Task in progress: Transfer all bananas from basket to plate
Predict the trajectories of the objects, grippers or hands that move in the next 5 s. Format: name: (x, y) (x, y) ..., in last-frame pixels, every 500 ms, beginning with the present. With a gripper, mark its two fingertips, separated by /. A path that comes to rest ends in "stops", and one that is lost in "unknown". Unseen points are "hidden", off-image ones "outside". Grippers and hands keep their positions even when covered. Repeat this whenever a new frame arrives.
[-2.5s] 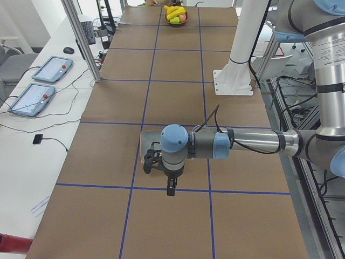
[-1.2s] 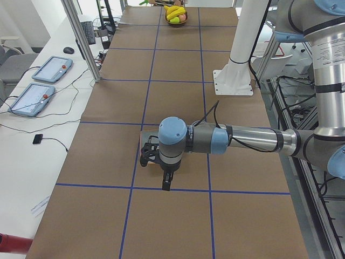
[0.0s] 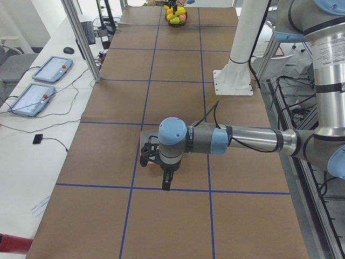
yellow banana: (172, 9) (172, 9) (172, 9) (170, 9) (164, 6) (158, 4) (152, 9) (148, 15) (149, 21) (149, 28) (152, 32)
robot's left gripper: (167, 187)/(171, 168) (167, 187)/(171, 168) (167, 187)/(171, 168) (167, 187)/(171, 168) (166, 186)/(171, 166) (144, 168)/(154, 151) (126, 134)/(137, 118) (129, 101)/(138, 86) (141, 67)/(146, 52) (156, 55)/(160, 39) (164, 50)/(168, 35)
robot's right gripper: (173, 14)/(169, 9) (175, 16)/(172, 12) (176, 16)/(174, 12) (176, 15)/(174, 13) (170, 9)/(169, 7) (159, 6)/(157, 3) (149, 10)/(149, 8) (144, 19)/(146, 17) (144, 27)/(147, 26) (150, 34)/(151, 34) (155, 35)/(155, 37)

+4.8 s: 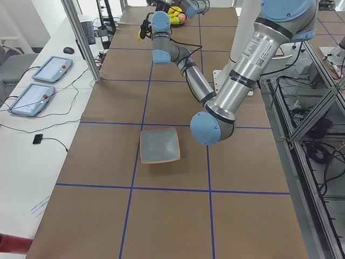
yellow banana: (150, 31) (154, 34) (157, 36) (160, 37) (160, 37) (161, 40) (161, 43) (160, 58) (159, 77) (159, 111) (156, 136)
robot's left gripper: (161, 51)/(165, 36) (166, 49)/(171, 34) (169, 47)/(174, 33) (170, 48)/(175, 33) (172, 45)/(176, 35) (174, 42)/(176, 36) (174, 45)/(176, 39) (175, 61)/(176, 55) (172, 88)/(173, 82) (172, 122)/(174, 117) (168, 143)/(170, 138)
robot's right gripper: (152, 35)/(153, 36) (156, 35)/(157, 37) (159, 38)/(160, 40) (161, 38)/(162, 40) (162, 37)/(163, 39) (162, 37)/(163, 39) (160, 30)/(162, 35) (151, 25)/(153, 27) (150, 22)/(151, 19) (154, 17)/(153, 13) (158, 12)/(157, 7)

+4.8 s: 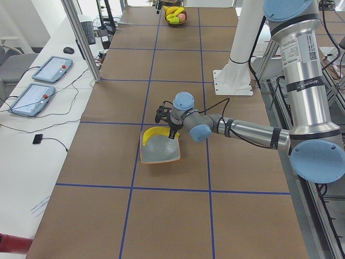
yellow banana: (159, 132) (152, 142) (154, 142) (155, 143) stops
robot's left gripper: (171, 137)/(172, 132) (163, 147)/(165, 142) (160, 148)/(166, 138) (153, 139)/(161, 126) (151, 134)/(159, 121) stops
robot's right gripper: (157, 14)/(156, 9) (159, 10)/(157, 5) (160, 9)/(158, 4) (165, 7)/(163, 2) (172, 6)/(168, 1) (176, 7)/(171, 2) (178, 10)/(172, 6) (179, 13)/(173, 9) stops

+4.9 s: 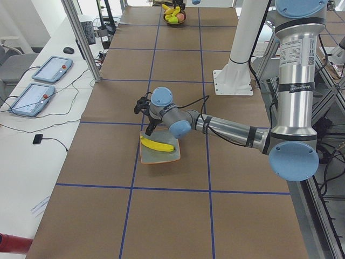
yellow banana: (174, 12) (174, 12) (174, 12) (173, 12) (172, 12) (172, 12) (167, 8) (162, 5) (158, 4) (154, 9) (154, 16)
robot's left gripper: (150, 133)/(157, 120) (150, 133)/(157, 120) (150, 134)/(157, 121) (150, 135)/(157, 121) (150, 135)/(157, 122) (150, 135)/(157, 122) (149, 135)/(157, 121) (148, 133)/(156, 120) (143, 119)/(150, 105) (139, 91)/(145, 77) (146, 65)/(152, 51)
robot's right gripper: (179, 13)/(174, 9) (180, 12)/(175, 8) (179, 11)/(175, 8) (178, 11)/(175, 9) (177, 11)/(175, 9) (177, 9)/(174, 7) (175, 3)/(172, 1) (163, 0)/outside (155, 2)/(155, 1) (150, 10)/(151, 9) (151, 21)/(153, 22)

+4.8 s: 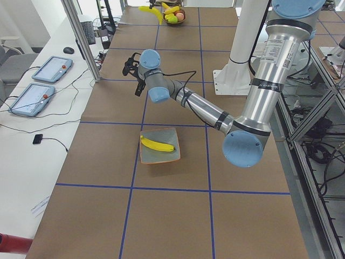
yellow banana: (152, 12) (157, 21) (162, 29) (166, 36) (170, 39) (172, 41) (175, 43) (176, 45) (177, 47) (172, 66) (166, 88)
robot's left gripper: (140, 74)/(146, 60) (153, 57)/(159, 43) (165, 52)/(173, 39) (176, 50)/(185, 38) (181, 50)/(189, 37) (181, 49)/(190, 37) (183, 49)/(190, 38) (185, 46)/(188, 41) (184, 49)/(188, 43) (180, 66)/(183, 61) (173, 90)/(176, 84)
robot's right gripper: (150, 16)/(152, 16) (156, 28)/(157, 29) (161, 30)/(162, 32) (167, 33)/(167, 34) (170, 35)/(171, 37) (173, 38)/(173, 39) (175, 38)/(175, 39) (175, 39)/(176, 40) (170, 30)/(171, 34) (158, 28)/(160, 30) (152, 28)/(154, 27)

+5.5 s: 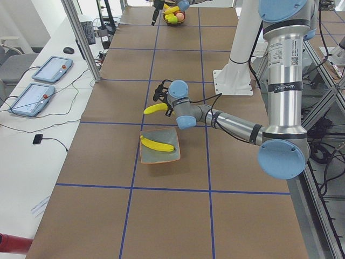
yellow banana: (161, 109) (158, 120) (155, 131) (156, 136) (157, 140) stops
robot's left gripper: (169, 111)/(172, 105) (163, 128)/(166, 123) (161, 138)/(165, 134) (159, 140)/(167, 132) (157, 133)/(167, 125) (154, 129)/(164, 120) stops
robot's right gripper: (152, 26)/(153, 23) (154, 22)/(155, 18) (155, 22)/(155, 17) (155, 22)/(155, 17) (155, 20)/(155, 16) (160, 11)/(159, 6) (165, 6)/(162, 0) (169, 6)/outside (172, 9)/(167, 3) (173, 12)/(168, 7) (173, 14)/(168, 8)

